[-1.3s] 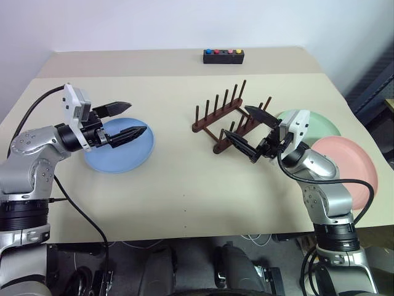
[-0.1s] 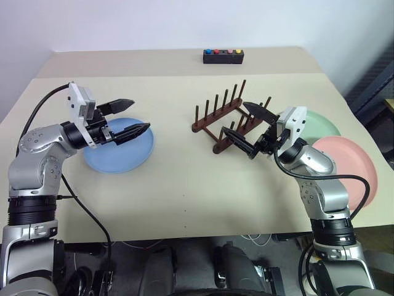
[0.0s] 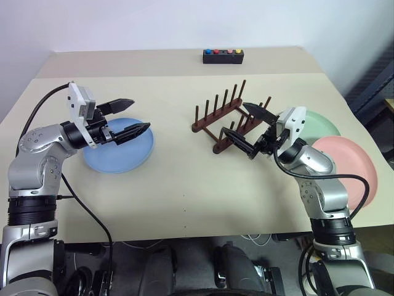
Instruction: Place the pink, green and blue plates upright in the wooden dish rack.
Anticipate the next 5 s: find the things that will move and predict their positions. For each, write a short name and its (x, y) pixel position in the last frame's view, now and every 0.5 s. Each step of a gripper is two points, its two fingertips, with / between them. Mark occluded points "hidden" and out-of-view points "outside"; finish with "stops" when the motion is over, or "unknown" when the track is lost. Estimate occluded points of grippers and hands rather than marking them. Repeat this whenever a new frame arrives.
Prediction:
wooden dish rack: (231, 120) (231, 120) (231, 120) (231, 120) (232, 120) (232, 120) (224, 117) (220, 123) (226, 129) (233, 135) (235, 137)
left gripper: (135, 102)/(150, 124) (159, 116)/(176, 136) (183, 130)/(201, 149) (208, 139)/(227, 157) (211, 141)/(225, 154) (214, 143)/(223, 151) (202, 143)/(208, 149) (192, 144)/(196, 152) (193, 147)/(197, 157) (195, 150)/(199, 161) (198, 152)/(201, 163)
right gripper: (243, 103)/(222, 127) (258, 97)/(233, 119) (272, 92)/(245, 110) (284, 87)/(254, 104) (287, 88)/(256, 104) (289, 88)/(257, 105) (301, 82)/(268, 96) (308, 76)/(275, 89) (295, 98)/(268, 117) (292, 128)/(272, 155) (297, 140)/(281, 170)

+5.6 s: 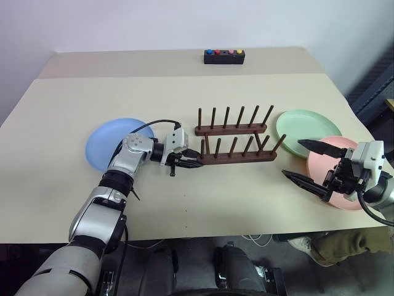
wooden dish rack: (238, 138) (238, 139) (238, 139) (238, 139) (238, 139) (238, 139) (238, 138) (237, 132) (236, 125) (236, 124) (235, 121)
pink plate: (342, 173) (344, 173) (345, 174) (346, 174) (347, 174) stops
left gripper: (201, 154)/(204, 165) (195, 149)/(199, 160) (190, 144)/(194, 155) (190, 155)/(193, 157) (199, 165)/(202, 166) (208, 175)/(211, 176) (211, 166)/(214, 167) (208, 155)/(210, 157) (206, 145)/(208, 147) (207, 143)/(210, 144) (208, 141)/(210, 143)
right gripper: (297, 141)/(281, 170) (292, 141)/(275, 167) (286, 141)/(269, 164) (277, 150)/(267, 163) (272, 157)/(266, 164) (267, 164)/(265, 166) (262, 160)/(260, 162) (257, 153)/(256, 155) (253, 145)/(251, 147) (253, 146)/(251, 147) (254, 141)/(252, 143)

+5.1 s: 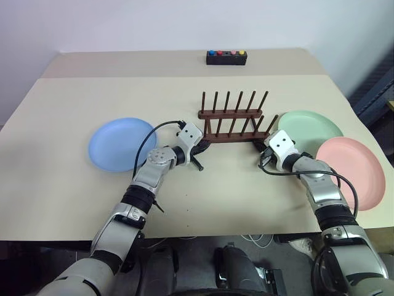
wooden dish rack: (235, 121) (234, 116) (233, 113) stops
pink plate: (350, 174) (353, 173) (352, 171) (352, 171) (352, 171) (352, 171) (352, 171) (352, 171) (352, 171) (351, 170) (350, 165)
left gripper: (208, 141)/(211, 143) (209, 136)/(211, 138) (207, 133)/(209, 135) (206, 132)/(209, 134) (208, 132)/(211, 134) (199, 128)/(201, 129) (201, 121)/(203, 136) (202, 115)/(205, 142) (204, 115)/(207, 148) (205, 120)/(208, 153) (205, 119)/(208, 151)
right gripper: (254, 140)/(252, 142) (251, 134)/(249, 136) (251, 133)/(249, 134) (250, 131)/(248, 133) (247, 132)/(246, 134) (262, 127)/(259, 129) (292, 141)/(280, 149) (323, 155)/(301, 169) (333, 169)/(311, 180) (328, 172)/(316, 178) (328, 170)/(322, 173)

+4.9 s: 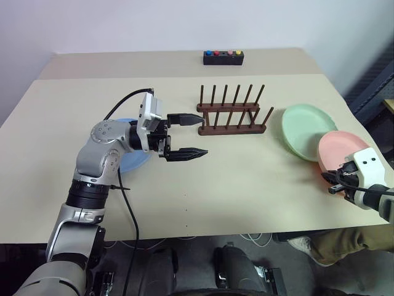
pink plate: (350, 166) (356, 156) (357, 127) (331, 87) (304, 58) (294, 62) (283, 69) (278, 81) (273, 89) (270, 90) (268, 90)
left gripper: (205, 120)/(208, 152) (205, 117)/(209, 149) (202, 112)/(208, 142) (195, 107)/(206, 135) (191, 104)/(204, 130) (191, 105)/(204, 131) (191, 106)/(204, 132) (190, 109)/(204, 134) stops
right gripper: (327, 171)/(321, 174) (335, 161)/(329, 163) (341, 133)/(337, 134) (328, 85)/(324, 86) (315, 48)/(312, 48) (310, 49)/(307, 50) (303, 56)/(299, 57) (295, 66)/(291, 68) (289, 74)/(286, 74) (287, 77)/(287, 68) (328, 52)/(334, 35)

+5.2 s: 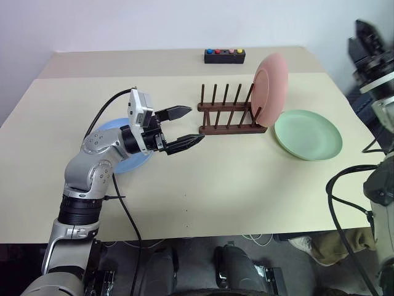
green plate: (307, 135) (307, 135) (307, 135) (307, 135) (309, 133) (321, 133) (338, 116) (339, 68) (331, 25) (313, 9) (294, 13)
left gripper: (192, 109)/(205, 136) (203, 123)/(212, 147) (206, 130)/(215, 154) (207, 136)/(215, 160) (206, 135)/(214, 159) (207, 133)/(216, 157) (207, 128)/(216, 153) (204, 117)/(215, 142) (201, 114)/(213, 139) (199, 112)/(211, 137) (198, 112)/(210, 137)
right gripper: (350, 38)/(357, 20) (341, 90)/(318, 99) (321, 116)/(300, 132) (302, 141)/(286, 160) (299, 149)/(295, 154) (306, 143)/(301, 147) (323, 118)/(319, 120) (337, 60)/(334, 61) (342, 10)/(339, 10) (339, 3)/(335, 3) (324, 0)/(321, 0)

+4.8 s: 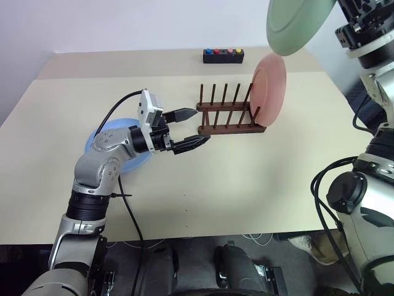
pink plate: (268, 90) (268, 90) (268, 90) (268, 90) (268, 90) (272, 90) (276, 90) (281, 92) stops
green plate: (303, 6) (281, 24) (264, 41) (256, 53) (253, 64) (250, 73) (248, 80) (245, 88) (241, 90) stops
left gripper: (198, 111)/(211, 136) (197, 114)/(210, 138) (196, 114)/(209, 139) (196, 114)/(209, 139) (196, 114)/(209, 139) (196, 114)/(209, 139) (196, 114)/(209, 139) (196, 115)/(209, 140) (196, 115)/(209, 140) (197, 114)/(210, 139) (185, 109)/(198, 134)
right gripper: (334, 0)/(331, 0) (310, 0)/(306, 0) (284, 19)/(280, 19) (271, 36)/(268, 36) (268, 48)/(264, 48) (262, 58)/(259, 59) (260, 65)/(256, 65) (256, 73)/(253, 73) (255, 75)/(252, 71) (281, 45)/(278, 38) (275, 56)/(267, 71)

